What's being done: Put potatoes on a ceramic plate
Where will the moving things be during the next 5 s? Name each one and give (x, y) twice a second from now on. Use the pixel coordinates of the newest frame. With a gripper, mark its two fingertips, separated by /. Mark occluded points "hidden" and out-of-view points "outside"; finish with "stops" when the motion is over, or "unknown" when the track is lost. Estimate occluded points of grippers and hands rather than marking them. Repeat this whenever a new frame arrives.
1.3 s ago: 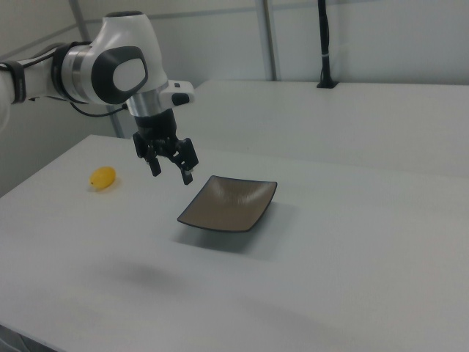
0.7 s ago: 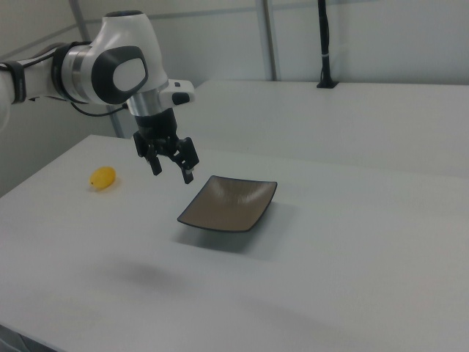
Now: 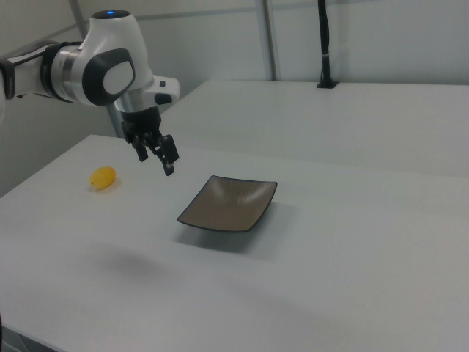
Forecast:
yellow potato: (103, 178) (103, 178) (103, 178) (103, 178) (103, 178) (103, 178) (103, 178) (104, 171) (106, 163) (113, 156) (149, 158)
gripper: (171, 174)/(147, 161) (140, 164)/(121, 149) (119, 160)/(104, 143) (115, 178)/(102, 162) (112, 185)/(99, 169) (113, 180)/(99, 164) (113, 184)/(98, 169) (113, 181)/(102, 171) (110, 164)/(98, 153) (123, 159)/(110, 150) (156, 160)/(140, 156)

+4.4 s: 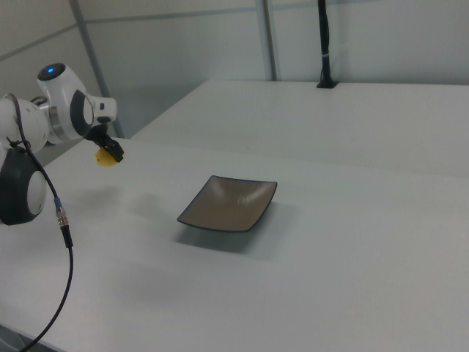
yellow potato: (108, 155) (144, 158) (180, 160) (209, 172) (225, 205) (232, 212) (234, 210) stops
gripper: (120, 159)/(108, 150) (151, 161)/(135, 156) (201, 159)/(183, 156) (222, 166)/(204, 164) (227, 166)/(201, 163) (227, 166)/(201, 163) (211, 187)/(183, 184) (193, 193)/(164, 187) (184, 194)/(155, 185) (182, 196)/(153, 187) (182, 199)/(153, 191)

